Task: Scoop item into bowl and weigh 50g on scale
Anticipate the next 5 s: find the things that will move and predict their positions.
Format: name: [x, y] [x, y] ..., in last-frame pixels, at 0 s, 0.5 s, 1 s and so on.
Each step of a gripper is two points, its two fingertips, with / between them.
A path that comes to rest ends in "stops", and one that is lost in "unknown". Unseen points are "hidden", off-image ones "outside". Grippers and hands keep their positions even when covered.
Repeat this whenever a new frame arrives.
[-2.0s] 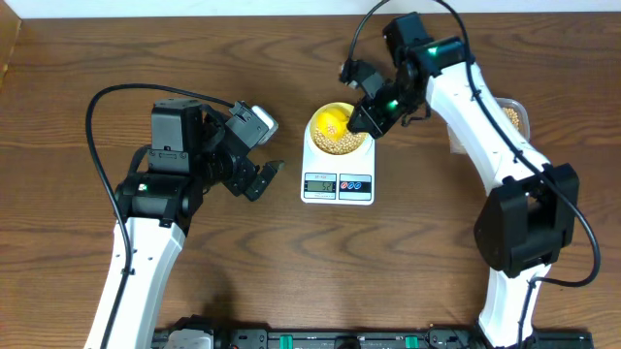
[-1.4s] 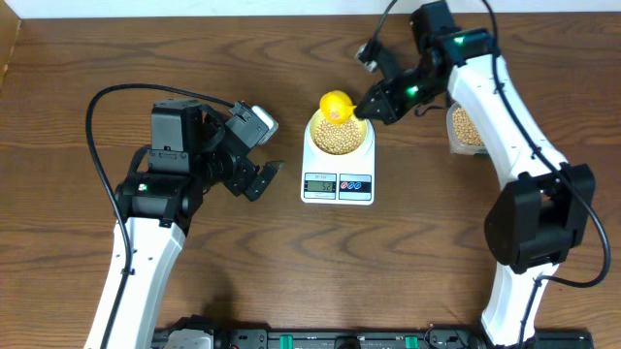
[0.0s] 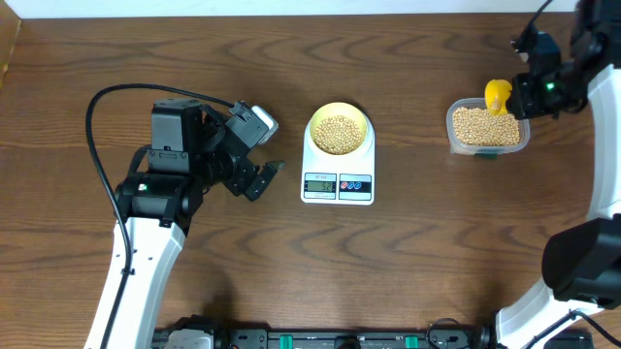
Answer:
yellow measuring scoop: [501, 98] [497, 97] [462, 85] [382, 73] [340, 100] [344, 112] [344, 115] [344, 118] [344, 120] [343, 122] [336, 125]
robot's right gripper: [509, 106]/[509, 106] [504, 98]/[504, 98] [461, 94]/[461, 94] [385, 79]/[385, 79] [348, 110]/[348, 110] [354, 119]/[354, 119] [356, 122]/[356, 122] [355, 126]/[355, 126] [355, 127]/[355, 127] [354, 128]/[354, 128] [346, 134]/[346, 134]

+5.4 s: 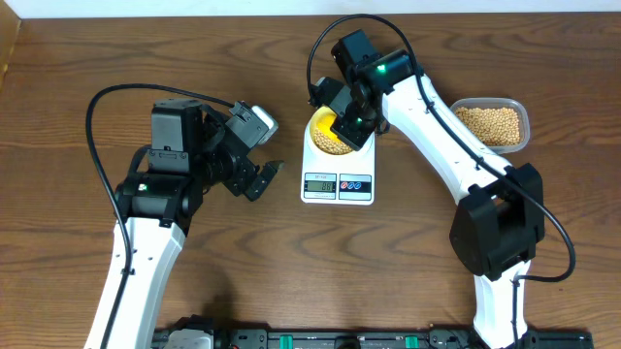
yellow measuring scoop: [331, 127] [328, 131] [331, 126] [343, 108] [374, 89] [443, 70] [496, 97] [494, 102] [480, 104] [416, 98] [351, 91]
robot's right gripper: [344, 135]/[344, 135] [339, 138]/[339, 138] [344, 130]/[344, 130] [360, 113]/[360, 113] [386, 96]/[386, 96] [459, 78]/[459, 78] [508, 109]/[508, 109] [510, 108]/[510, 108] [491, 111]/[491, 111] [426, 96]/[426, 96] [360, 102]/[360, 102]

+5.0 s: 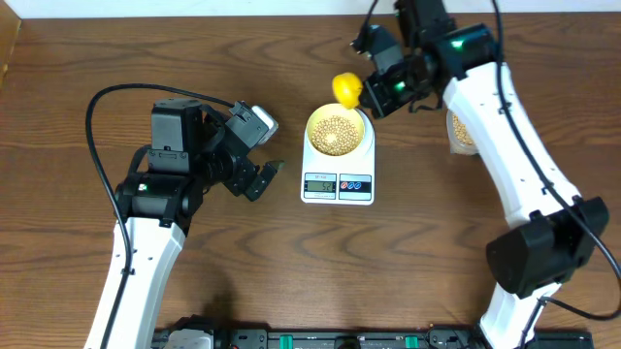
yellow measuring scoop: [351, 91] [336, 114] [336, 125] [332, 125] [328, 125] [327, 127] [330, 125] [345, 109] [343, 97] [394, 65] [479, 77]
robot's right gripper: [360, 102]/[360, 102] [346, 121]/[346, 121] [345, 130]/[345, 130] [343, 131]/[343, 131] [339, 138]/[339, 138] [336, 143]/[336, 143] [343, 135]/[343, 135] [357, 116]/[357, 116] [356, 112]/[356, 112] [405, 81]/[405, 81] [499, 97]/[499, 97]

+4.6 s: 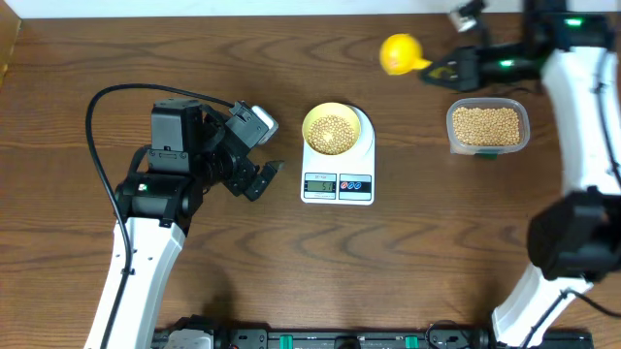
yellow measuring scoop: [409, 57] [496, 82] [519, 101] [494, 92] [466, 82] [418, 84] [357, 95] [335, 111] [346, 120] [352, 120] [348, 115]
robot's right gripper: [425, 76]/[425, 76] [504, 101]/[504, 101] [525, 116]/[525, 116] [506, 110]/[506, 110] [485, 109]/[485, 109] [387, 68]/[387, 68] [344, 108]/[344, 108] [347, 130]/[347, 130] [356, 134]/[356, 134] [364, 134]/[364, 134] [357, 126]/[357, 126]

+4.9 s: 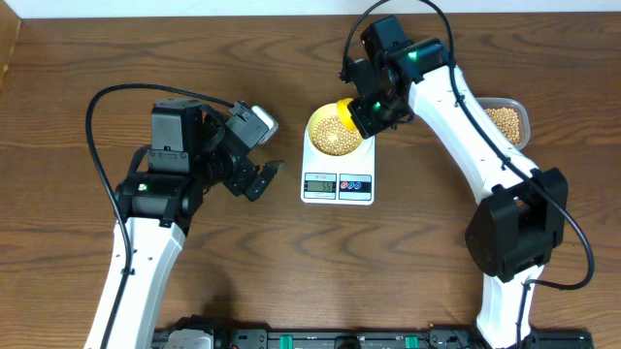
yellow measuring scoop: [349, 114] [344, 116] [340, 116] [337, 115] [330, 119] [322, 126] [324, 128] [333, 115] [367, 78] [442, 66] [504, 80]
robot's right gripper: [360, 127]/[360, 127] [349, 130]/[349, 130] [350, 130]/[350, 130] [349, 129]/[349, 129] [344, 134]/[344, 134] [337, 142]/[337, 142] [337, 142]/[337, 142] [345, 126]/[345, 126] [380, 91]/[380, 91] [456, 68]/[456, 68] [511, 101]/[511, 101]

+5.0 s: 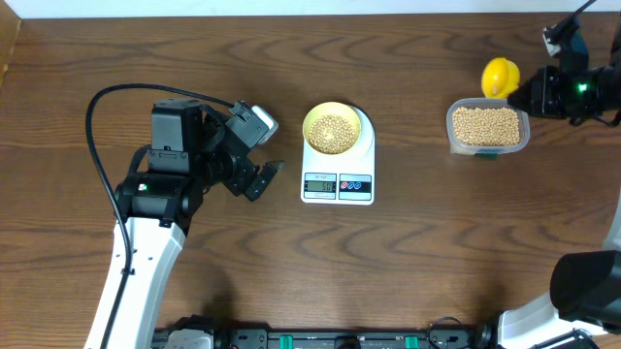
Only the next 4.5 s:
yellow measuring scoop: [504, 80] [506, 107] [505, 122] [502, 125] [499, 128] [499, 141] [492, 139] stops
robot's right gripper: [511, 101]/[511, 101] [509, 121]/[509, 121] [505, 127]/[505, 127] [486, 114]/[486, 114] [505, 110]/[506, 110] [484, 127]/[507, 148] [493, 128]/[525, 160] [493, 69]/[527, 92] [473, 22]/[522, 25] [474, 26]/[523, 28]

